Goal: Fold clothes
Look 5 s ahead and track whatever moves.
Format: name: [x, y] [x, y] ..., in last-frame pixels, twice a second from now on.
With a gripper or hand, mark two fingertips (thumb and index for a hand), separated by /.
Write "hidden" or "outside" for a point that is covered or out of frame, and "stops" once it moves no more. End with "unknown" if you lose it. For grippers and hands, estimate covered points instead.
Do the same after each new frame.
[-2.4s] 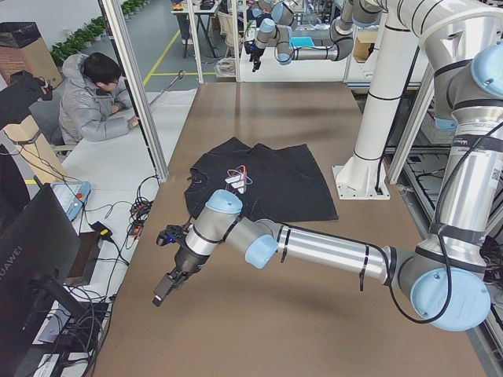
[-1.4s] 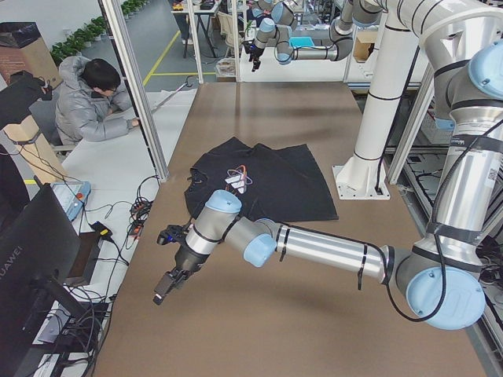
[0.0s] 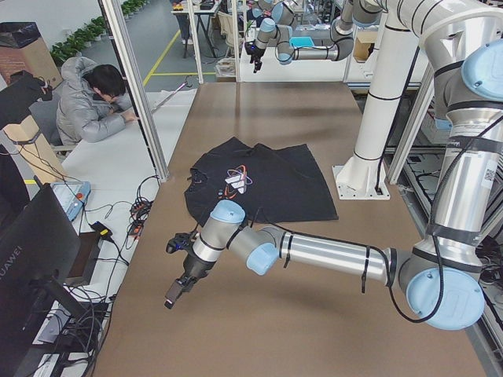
green-handled reacher tool: [159, 104] [159, 105] [159, 106] [159, 107] [160, 108] [160, 108] [160, 107] [150, 109] [138, 113] stops
left gripper: [167, 304]/[170, 308] [175, 267]/[178, 271] [181, 239]/[184, 242] [183, 228]/[187, 231] [185, 216]/[189, 220] [184, 213]/[188, 217] stops
right gripper: [254, 72]/[256, 72] [246, 79]/[248, 79] [240, 88]/[242, 89] [237, 103]/[240, 104] [235, 118]/[237, 119] [232, 129]/[235, 130] [233, 135]/[235, 136] [234, 136]/[236, 137] [235, 136]/[237, 137] [230, 137]/[232, 137] [224, 137]/[227, 138]
hand on the left: [135, 112]/[140, 117] [135, 113]/[140, 117] [135, 114]/[140, 118] [136, 116]/[141, 120] [137, 118]/[141, 122] [139, 121]/[143, 124] [138, 120]/[142, 124] [133, 124]/[137, 129] [127, 129]/[130, 135] stops
hand on the right: outside outside [112, 110]/[108, 115] outside outside outside [109, 108]/[105, 115] [127, 98]/[127, 104] [150, 86]/[154, 91] stops

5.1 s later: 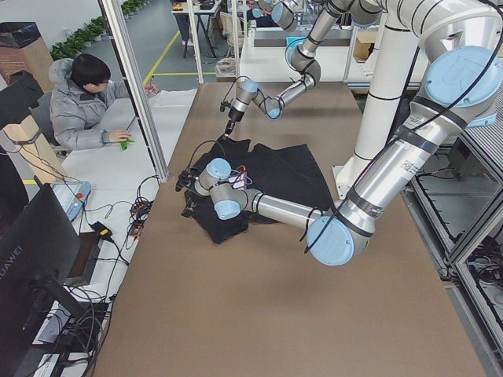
left gripper: [182, 214]/[186, 217] [182, 215]/[186, 218] [182, 216]/[186, 218] [183, 215]/[187, 218] [192, 221]/[196, 225] [205, 232]/[209, 236] [220, 241]/[223, 244] [217, 245]/[220, 248] [215, 248]/[218, 251] [216, 244]/[219, 247] [211, 240]/[214, 243]
right gripper: [223, 137]/[226, 138] [223, 143]/[225, 144] [222, 149]/[225, 149] [221, 150]/[223, 150] [219, 145]/[221, 146] [218, 139]/[220, 140] [219, 138]/[222, 139] stops

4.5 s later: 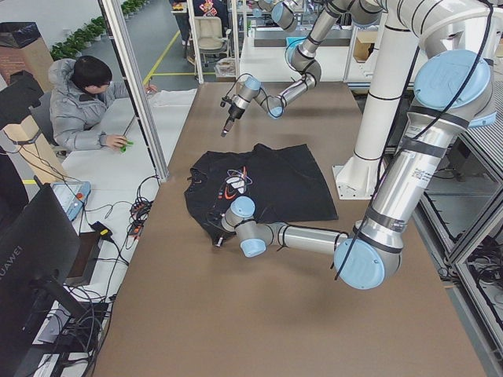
left gripper: [216, 244]/[219, 247] [211, 240]/[214, 242] [211, 227]/[214, 230] [214, 205]/[217, 207] [214, 188]/[217, 190] [211, 182]/[214, 183] [211, 180]/[214, 182] [211, 179]/[215, 180] [215, 179]/[220, 180] [227, 181]/[232, 183] [242, 192]/[246, 194]
right gripper: [222, 136]/[224, 137] [222, 136]/[224, 137] [222, 136]/[224, 137] [222, 136]/[224, 137] [222, 136]/[224, 137] [222, 136]/[225, 137] [223, 136]/[225, 137] [223, 136]/[225, 137] [228, 135]/[231, 136] [241, 132]/[244, 133] [257, 129]/[259, 130]
hand on the left: [123, 137]/[127, 142] [123, 137]/[128, 142] [123, 137]/[128, 143] [123, 138]/[128, 144] [123, 139]/[127, 145] [123, 139]/[127, 145] [123, 139]/[127, 145] [123, 139]/[127, 145] [120, 135]/[124, 140] [110, 124]/[116, 127] [106, 123]/[111, 127]
hand on the right: [152, 86]/[158, 91] [152, 86]/[158, 91] [152, 86]/[158, 91] [152, 86]/[158, 91] [153, 87]/[159, 91] [154, 87]/[160, 91] [154, 88]/[160, 92] [153, 88]/[159, 92] [141, 93]/[146, 97] [108, 103]/[112, 107] outside

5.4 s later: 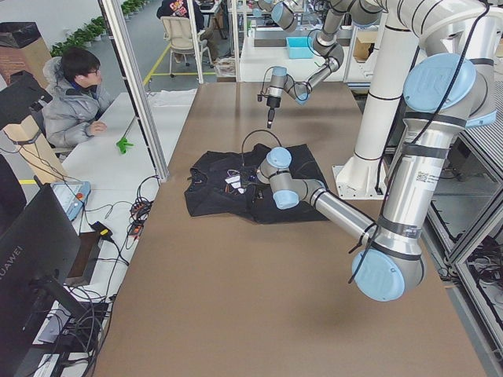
left gripper: [252, 200]/[256, 203] [266, 203]/[270, 206] [279, 206]/[283, 208] [280, 204]/[284, 206] [281, 202]/[285, 204] [284, 201]/[287, 203] [289, 202]/[293, 204] [295, 203]/[299, 206] [304, 206]/[308, 209] [320, 212]/[323, 214] [327, 217]/[331, 220]
right gripper: [268, 127]/[270, 128] [282, 134]/[284, 135] [295, 141]/[297, 142] [298, 142]/[300, 143] [301, 144]/[303, 145] stops
hand on the left: [102, 123]/[107, 127] [102, 112]/[107, 118] [102, 103]/[108, 109] [109, 105]/[115, 111] [115, 108]/[122, 113] [120, 109]/[127, 115] stops
hand on the right: outside outside [102, 98]/[103, 106] [107, 101]/[108, 109] [113, 105]/[112, 111] [117, 108]/[116, 113] stops

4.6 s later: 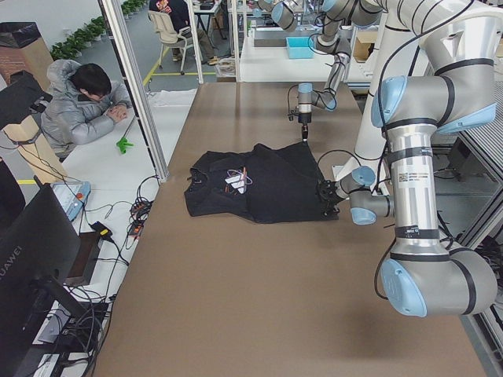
black printed T-shirt: [260, 185] [260, 185] [260, 184] [260, 184] [260, 184] [260, 182] [259, 180] [268, 178] [279, 175] [290, 173] [276, 178]
left gripper: [324, 214]/[328, 216] [328, 219]/[332, 222] [331, 221]/[335, 224] [331, 217]/[335, 220] [332, 213]/[334, 216] [328, 204]/[331, 206] [324, 192]/[326, 193] [326, 187]/[328, 189] [330, 184]/[332, 186] [333, 182]/[335, 183] [309, 188]/[312, 189]
right gripper: [304, 141]/[306, 142] [304, 142]/[306, 143] [304, 143]/[306, 143] [304, 141]/[306, 142] [304, 140]/[306, 141] [306, 135]/[308, 136] [308, 128]/[311, 129] [313, 121]/[315, 121] [318, 113]/[321, 112] [324, 105]/[326, 104] [302, 110]/[305, 109]

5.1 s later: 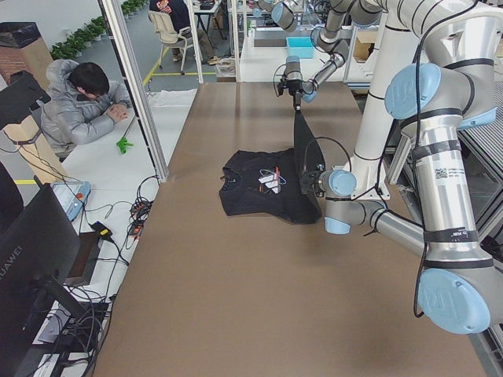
black printed T-shirt: [273, 180] [269, 179] [265, 178] [261, 177] [260, 177] [260, 177] [259, 176] [258, 175] [256, 175] [253, 175] [251, 174]
left gripper: [303, 189]/[306, 191] [290, 190]/[293, 191] [277, 190]/[279, 191] [264, 190]/[266, 192] [254, 196]/[256, 197] [244, 202]/[247, 203] [239, 203]/[242, 204] [235, 204]/[237, 205] [230, 205]/[233, 206] [226, 206]/[229, 207] [222, 207]/[225, 208]
right gripper: [297, 111]/[299, 111] [286, 113]/[289, 114] [276, 116]/[278, 116] [265, 118]/[267, 119] [259, 121]/[262, 122] [254, 123]/[256, 124] [249, 126]/[251, 127] [244, 129]/[246, 129] [241, 130]/[243, 130] [239, 130]/[241, 130] [237, 130]/[239, 130]

